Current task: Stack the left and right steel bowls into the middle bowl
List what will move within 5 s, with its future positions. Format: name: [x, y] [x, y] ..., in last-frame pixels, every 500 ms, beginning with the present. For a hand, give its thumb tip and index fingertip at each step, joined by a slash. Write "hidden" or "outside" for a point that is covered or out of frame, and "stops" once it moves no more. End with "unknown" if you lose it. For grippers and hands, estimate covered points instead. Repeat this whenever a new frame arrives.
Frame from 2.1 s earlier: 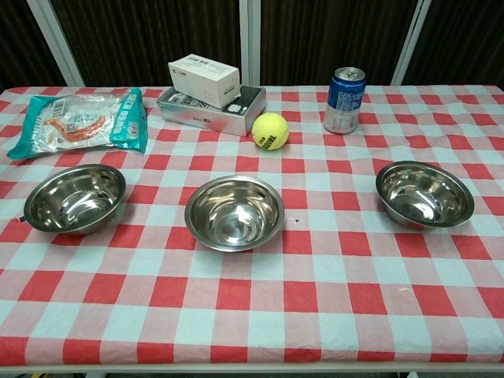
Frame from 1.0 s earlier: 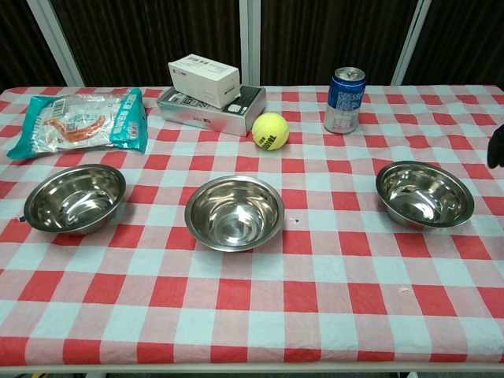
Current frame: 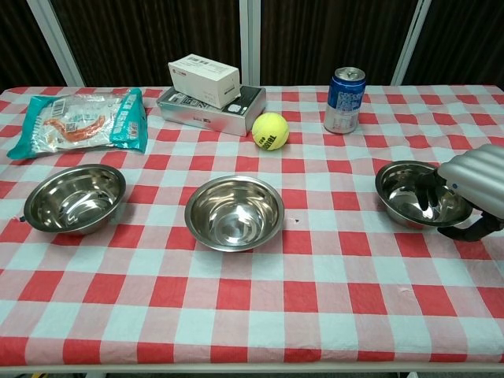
steel bowl: [424, 195] [415, 181] [401, 161] [296, 129] [247, 159] [237, 186] [232, 213] stops
right robot hand: [439, 230]/[424, 209] [428, 219]/[432, 211] [410, 203]/[415, 194] [313, 176]/[318, 167] [266, 205]/[269, 196] [261, 222]/[249, 201] [274, 212]/[192, 127] [402, 76]/[424, 16] outside outside outside

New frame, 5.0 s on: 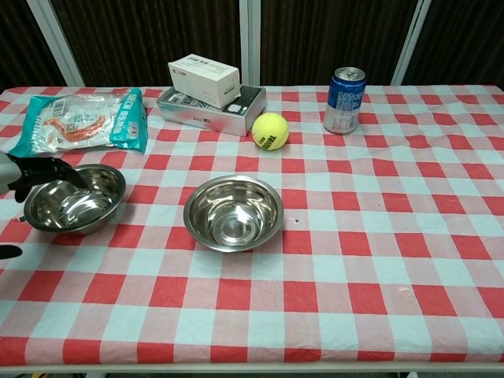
steel bowl: [75, 199] [75, 199] [75, 199] [75, 199] [74, 199] [71, 194] [77, 178] [137, 161] [204, 171] [230, 201] [233, 211]
left robot hand: [20, 251]/[87, 187] [23, 247]/[74, 199] [34, 246]/[73, 208] [46, 237]/[63, 218] [52, 232]/[58, 222] [55, 228]/[52, 222] [65, 217]/[58, 210] [119, 203]/[110, 194] [175, 207]/[169, 198] [189, 216]/[194, 208] [143, 172]/[174, 154]

